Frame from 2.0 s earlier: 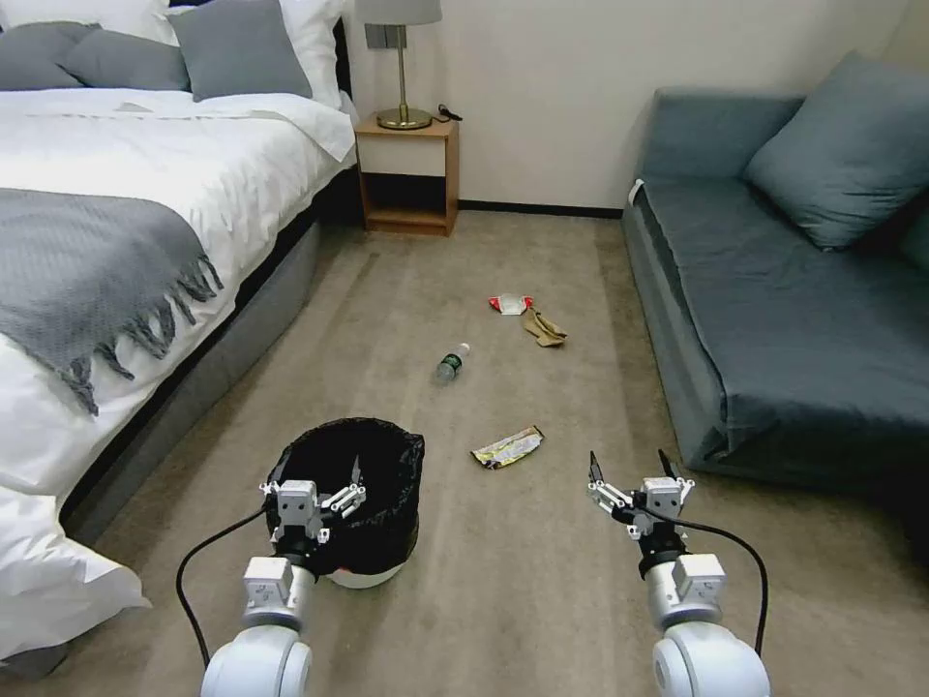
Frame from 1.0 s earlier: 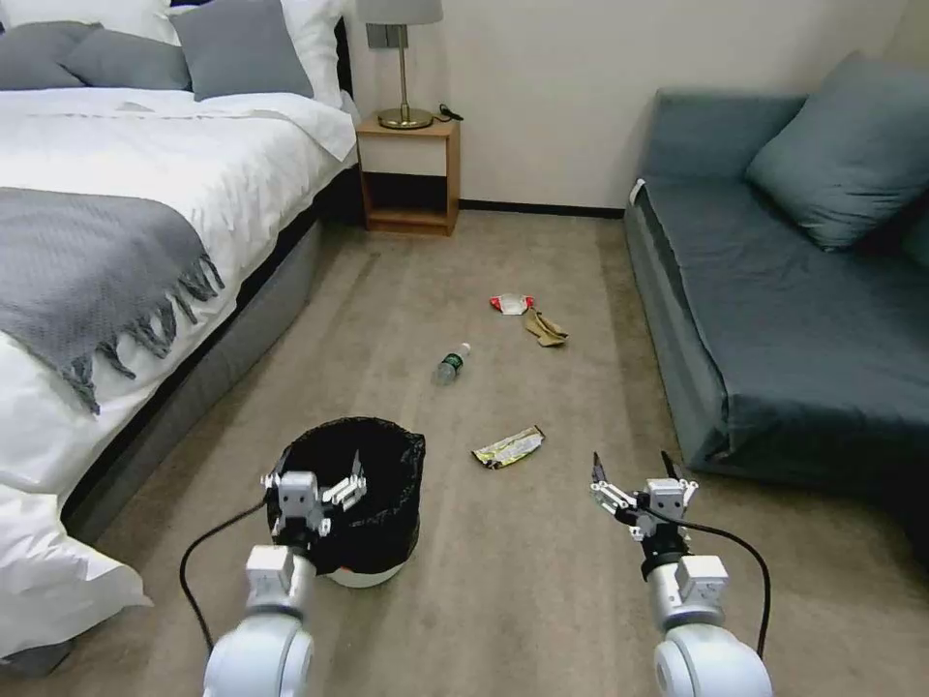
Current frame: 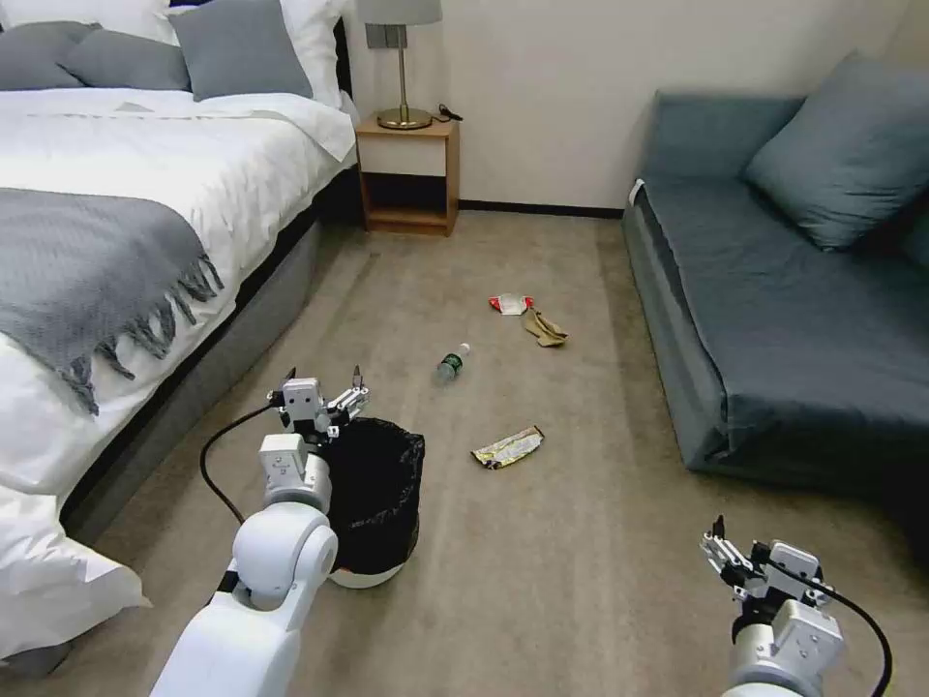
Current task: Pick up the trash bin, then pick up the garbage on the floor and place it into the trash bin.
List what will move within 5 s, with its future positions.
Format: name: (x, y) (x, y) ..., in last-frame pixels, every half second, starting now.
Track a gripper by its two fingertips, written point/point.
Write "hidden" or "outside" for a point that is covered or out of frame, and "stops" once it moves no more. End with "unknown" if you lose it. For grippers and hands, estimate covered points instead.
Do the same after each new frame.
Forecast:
trash bin with black liner: (345, 501) (345, 501) (345, 501) (345, 501) (345, 501) (345, 501) (345, 501) (345, 501) (341, 498) (329, 486) (298, 477)
robot's left gripper: (296, 375)/(358, 371) (274, 378)/(338, 373) (232, 401)/(297, 391) (229, 446)/(290, 428) (217, 470)/(281, 451) (242, 480)/(298, 460) (250, 492)/(303, 473) (255, 495)/(300, 479) (268, 494)/(286, 488) (268, 487)/(272, 485) (231, 473)/(234, 472)
robot's right gripper: (807, 559)/(722, 523) (808, 562)/(723, 527) (804, 560)/(719, 526) (821, 560)/(735, 526) (824, 558)/(738, 524) (841, 559)/(752, 522) (843, 564)/(753, 526) (843, 565)/(753, 528) (851, 564)/(760, 526) (842, 566)/(752, 529) (826, 577)/(740, 537)

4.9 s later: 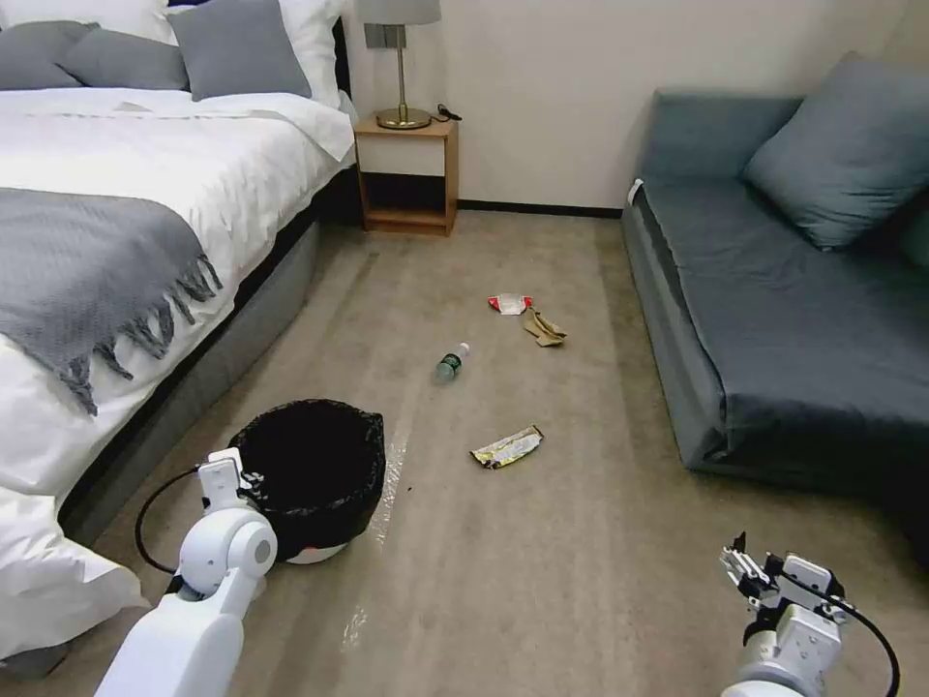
trash bin with black liner: (308, 481) (261, 462) (254, 461) (268, 468) (277, 472) stops
yellow and silver snack wrapper: (508, 447) (508, 447) (508, 447) (508, 447) (508, 447) (510, 459) (512, 470) (514, 485) (516, 514) (519, 547) (521, 582)
plastic bottle with green label: (451, 364) (451, 364) (451, 364) (451, 364) (451, 364) (452, 372) (452, 380) (453, 390) (451, 410) (449, 432) (449, 454)
robot's left gripper: (239, 479)/(243, 478) (195, 451)/(198, 450) (178, 450)/(181, 450) (192, 463)/(195, 462) (202, 467)/(204, 466) (211, 469)/(213, 468) stops
robot's right gripper: (834, 578)/(747, 539) (806, 574)/(724, 537) (784, 563)/(706, 530) (783, 563)/(705, 533) (779, 559)/(702, 529) (777, 561)/(702, 531) (779, 563)/(703, 532) (781, 566)/(705, 535) (784, 574)/(707, 541) stops

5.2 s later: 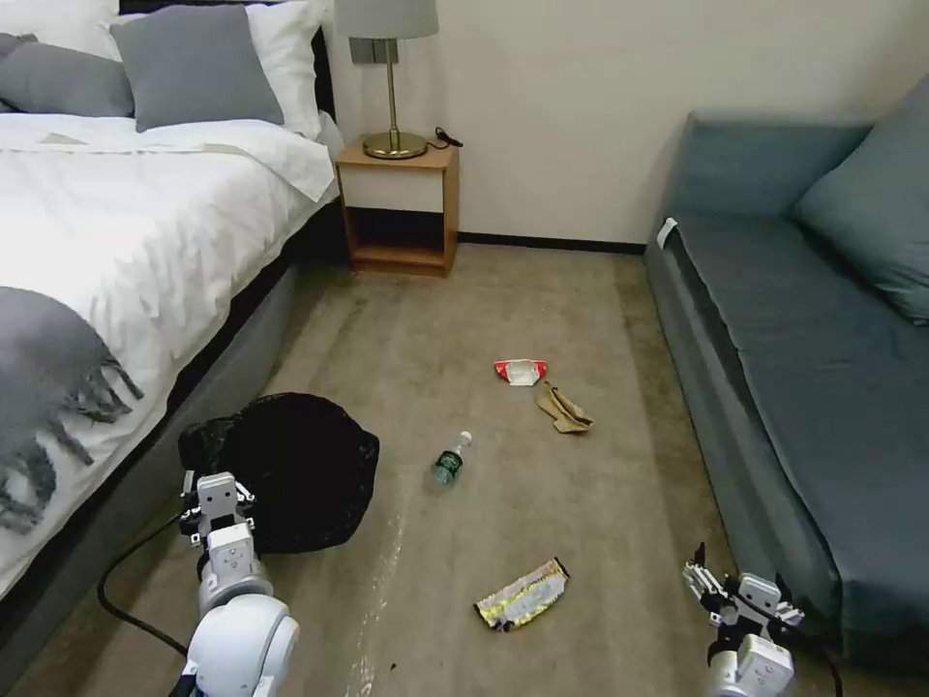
trash bin with black liner: (282, 473) (285, 470) (280, 464) (250, 438) (266, 417) (285, 419) (300, 422) (305, 427) (311, 428) stops
yellow and silver snack wrapper: (523, 595) (527, 635) stops
plastic bottle with green label: (449, 463) (449, 488) stops
robot's left gripper: (210, 468)/(212, 468) (214, 466)/(217, 465) (214, 461)/(217, 460) (173, 437)/(176, 437) (197, 410)/(200, 410) (205, 418)/(208, 417) (231, 414)/(234, 414) (237, 419)/(239, 419) (244, 420)/(246, 419) stops
robot's right gripper: (780, 581)/(704, 549) (779, 583)/(703, 552) (778, 589)/(701, 559) (761, 550)/(688, 533) (731, 510)/(665, 510) (666, 514)/(612, 530) (619, 520)/(573, 548) (577, 556)/(538, 594) (576, 582)/(542, 623) (581, 593)/(549, 635) (581, 601)/(551, 646)

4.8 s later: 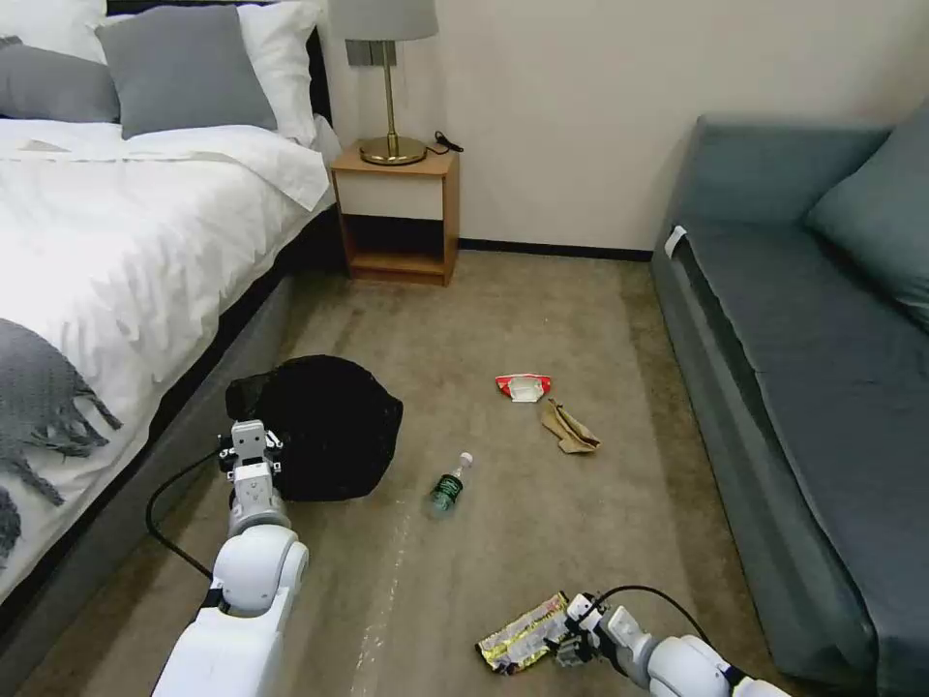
trash bin with black liner: (316, 428) (316, 430) (315, 430) (314, 431) (312, 431) (308, 427) (311, 430) (318, 433) (324, 430) (338, 425) (349, 421)
yellow and silver snack wrapper: (527, 635) (525, 633) (524, 631) (525, 630) (529, 627) (534, 616) (535, 598) (535, 556) (529, 494) (480, 418) (414, 373)
robot's left gripper: (249, 418)/(252, 418) (249, 419)/(251, 419) (249, 420)/(251, 420) (246, 420)/(249, 420) (245, 422)/(247, 422) (241, 419)/(243, 419) (242, 420)/(244, 420) (250, 426)/(253, 426) (254, 418)/(257, 418) (265, 412)/(267, 412) (286, 409)/(288, 409)
robot's right gripper: (580, 599)/(549, 642) (577, 597)/(547, 641) (566, 603)/(544, 637) (559, 615)/(546, 637) (553, 626)/(549, 633) (559, 619)/(558, 619) (560, 603)/(560, 604) (563, 567)/(563, 567) (559, 508)/(558, 508) (518, 421)/(518, 421) (423, 384)/(423, 384)

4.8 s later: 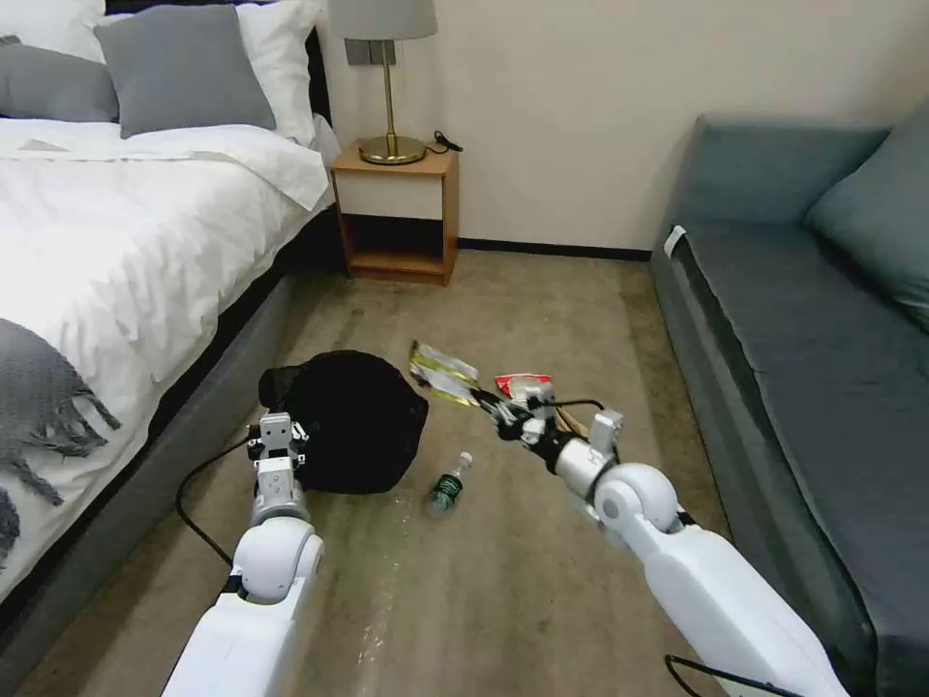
trash bin with black liner: (347, 423) (352, 418) (354, 415) (350, 414) (315, 405) (290, 399) (271, 399) (270, 421) (260, 425) (263, 419) (254, 415)
yellow and silver snack wrapper: (446, 375) (367, 371) (326, 388) (343, 434) (306, 434) (285, 429) (268, 430) (270, 450) (262, 455) (265, 450) (257, 445)
robot's left gripper: (280, 408)/(282, 408) (291, 402)/(293, 402) (289, 402)/(291, 402) (285, 402)/(287, 402) (259, 399)/(261, 399) (210, 386)/(212, 385) (202, 390)/(204, 389) (196, 413)/(198, 413) (187, 418)/(190, 418) (191, 412)/(193, 411) (168, 400)/(170, 399)
robot's right gripper: (471, 393)/(471, 393) (365, 386)/(365, 386) (359, 397)/(359, 397) (376, 399)/(358, 402) (400, 398)/(361, 405) (443, 413)/(400, 421) (469, 436)/(427, 447) (463, 455)/(422, 466) (484, 459)/(444, 473) (480, 460)/(439, 473) (471, 478)/(431, 490)

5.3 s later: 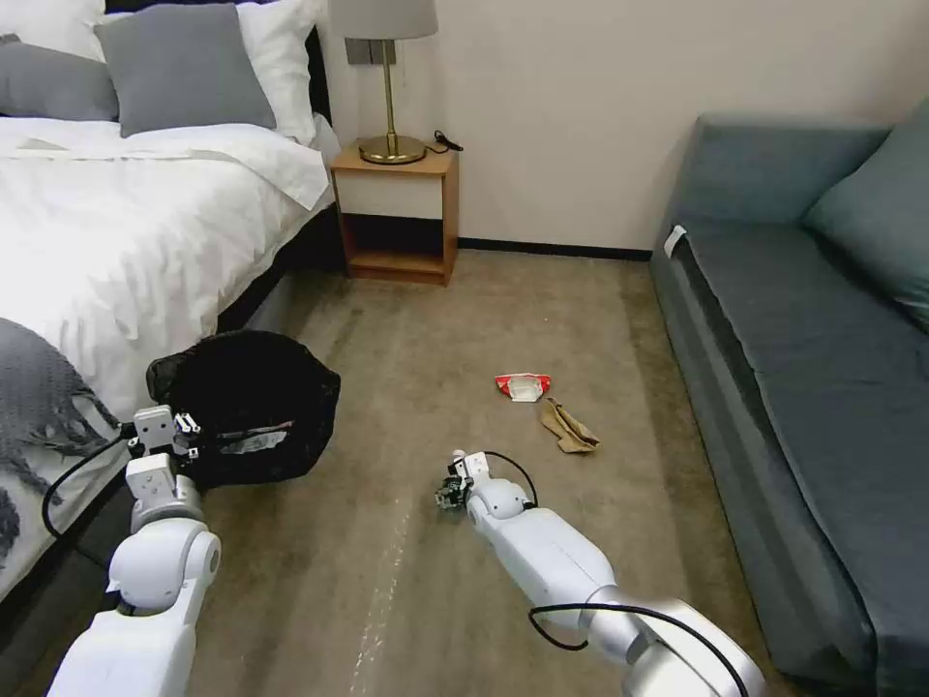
trash bin with black liner: (247, 409) (245, 417) (249, 421) (262, 422) (277, 424) (294, 439) (303, 449) (311, 455) (330, 448) (348, 441) (354, 439)
yellow and silver snack wrapper: (250, 440) (249, 446) (253, 451) (265, 452) (279, 453) (292, 466) (299, 475) (307, 479) (324, 474) (341, 468) (347, 466)
plastic bottle with green label: (454, 486) (460, 484) (467, 478) (478, 467) (501, 452) (503, 440) (472, 426) (434, 417) (403, 423) (373, 430) (382, 427)
robot's left gripper: (169, 401)/(171, 400) (168, 410)/(171, 409) (173, 412)/(175, 411) (189, 415)/(191, 415) (203, 416)/(206, 415) (219, 426)/(221, 426) (227, 434)/(229, 433) (240, 440)/(242, 439) (260, 430)/(263, 430) (275, 424)/(277, 424) (282, 422)/(284, 422)
robot's right gripper: (480, 481)/(442, 493) (476, 488)/(458, 494) (468, 489)/(461, 492) (477, 476)/(470, 479) (508, 460)/(500, 461) (509, 449)/(501, 450) (479, 436)/(470, 436) (427, 427)/(419, 428) (384, 441)/(376, 444) (376, 441)/(368, 444) (394, 433)/(373, 439)

